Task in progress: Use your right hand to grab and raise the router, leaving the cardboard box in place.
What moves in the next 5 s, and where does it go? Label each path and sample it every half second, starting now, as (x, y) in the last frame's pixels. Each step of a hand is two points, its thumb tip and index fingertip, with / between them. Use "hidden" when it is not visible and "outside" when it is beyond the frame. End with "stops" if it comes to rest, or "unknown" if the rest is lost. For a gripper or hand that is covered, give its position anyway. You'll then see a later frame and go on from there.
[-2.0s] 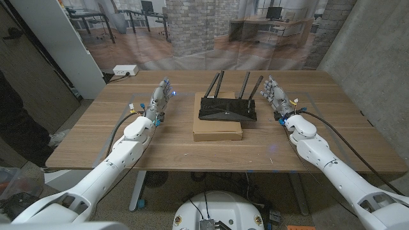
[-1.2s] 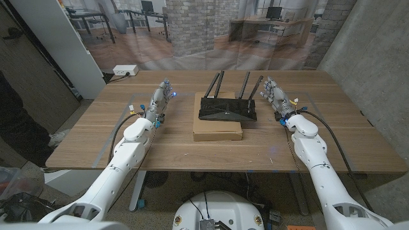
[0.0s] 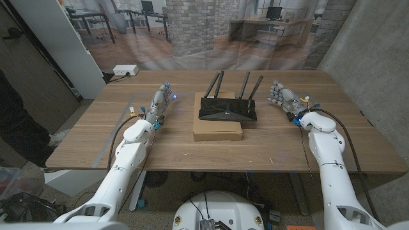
right hand: (273, 79)/(271, 88) (273, 80)/(270, 89) (274, 80)/(269, 91) (275, 82)/(270, 93) (277, 84)/(271, 97) (278, 86)/(271, 101) (279, 88)/(271, 104) (279, 89)/(271, 106) (277, 93)/(270, 108) (273, 95)/(268, 109) (272, 96)/(267, 111)

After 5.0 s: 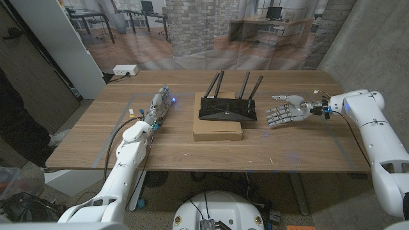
right hand: (272, 96)/(267, 111) (268, 98)/(263, 112) (264, 99)/(260, 113) (259, 100)/(256, 114) (257, 102)/(255, 115) (254, 103)/(254, 116) (251, 105)/(252, 117) (248, 108)/(251, 118) (246, 109)/(250, 118) (244, 109)/(249, 116) (244, 108)/(249, 114)

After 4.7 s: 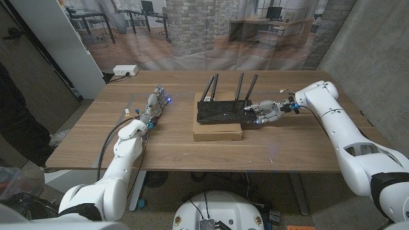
black router with antennas: (226, 109) (226, 109) (226, 108) (226, 106) (226, 102) (227, 98) (228, 95) (229, 91) (232, 86) (234, 81) (235, 75)
right hand: (244, 109)/(249, 115) (244, 108)/(249, 114) (245, 107)/(249, 113) (245, 103)/(249, 110) (245, 100)/(249, 107) (247, 97)/(250, 104) (248, 94)/(251, 101) (249, 91)/(252, 98) (252, 87)/(254, 94) (254, 82)/(256, 90) (256, 77)/(258, 85)

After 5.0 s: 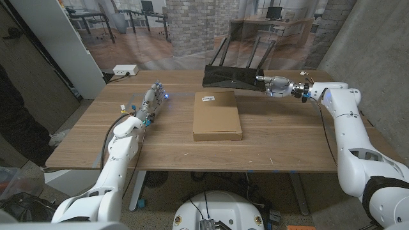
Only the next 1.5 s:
black router with antennas: (235, 75) (236, 71) (237, 67) (237, 65)
right hand: (256, 77)/(258, 85) (257, 74)/(259, 82) (258, 71)/(260, 80) (259, 69)/(260, 77)

